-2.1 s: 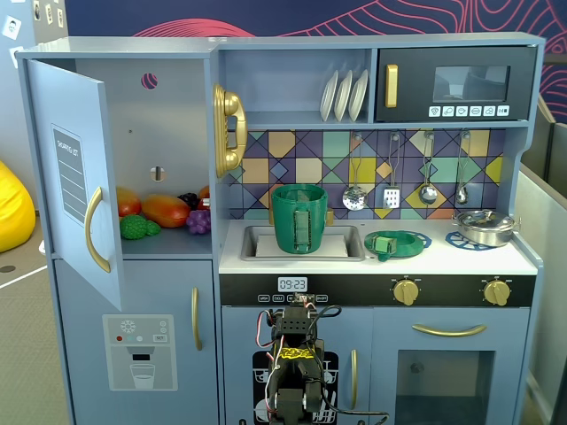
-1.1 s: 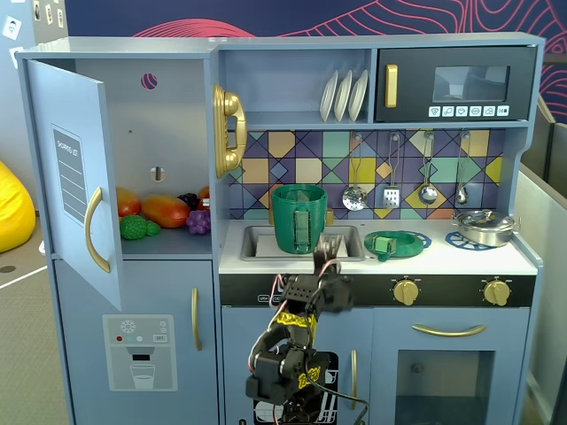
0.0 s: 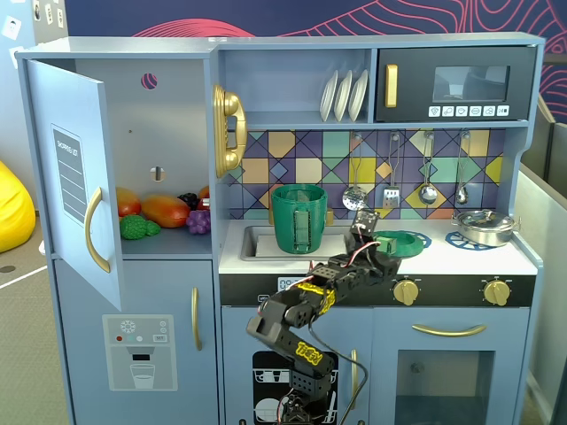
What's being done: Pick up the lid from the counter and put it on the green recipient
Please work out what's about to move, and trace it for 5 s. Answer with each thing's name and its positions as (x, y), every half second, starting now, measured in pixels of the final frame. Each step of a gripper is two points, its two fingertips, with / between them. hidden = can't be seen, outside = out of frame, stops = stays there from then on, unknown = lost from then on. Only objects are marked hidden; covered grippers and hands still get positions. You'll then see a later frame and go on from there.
green plastic lid: (393, 244) (393, 244) (393, 244) (390, 243) (377, 236) (351, 206) (324, 176) (305, 183) (297, 188) stops
black robot gripper: (365, 238)/(390, 243) (374, 238)/(395, 242) (377, 239)/(394, 243) (375, 239)/(390, 242) (363, 233)/(378, 235) (338, 205)/(353, 206) (312, 176)/(328, 178) (297, 180)/(313, 180) (290, 184)/(307, 184) stops

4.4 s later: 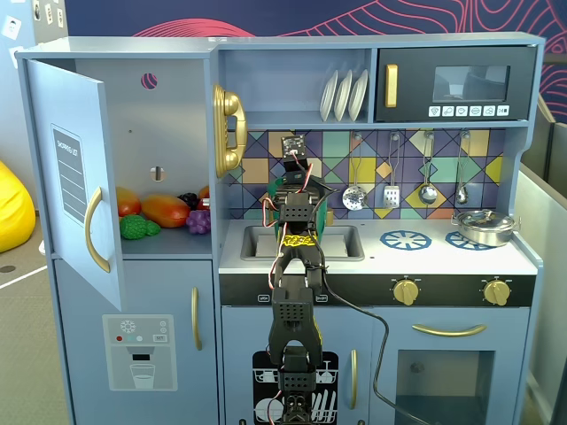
black robot gripper: (289, 185)/(306, 185) (291, 187)/(308, 187) (294, 188)/(310, 188) (294, 188)/(311, 188) (294, 188)/(310, 188) (293, 187)/(310, 187) (292, 186)/(309, 186) (291, 185)/(310, 185) (290, 187)/(313, 187) (290, 191)/(315, 191) (292, 217)/(314, 218)

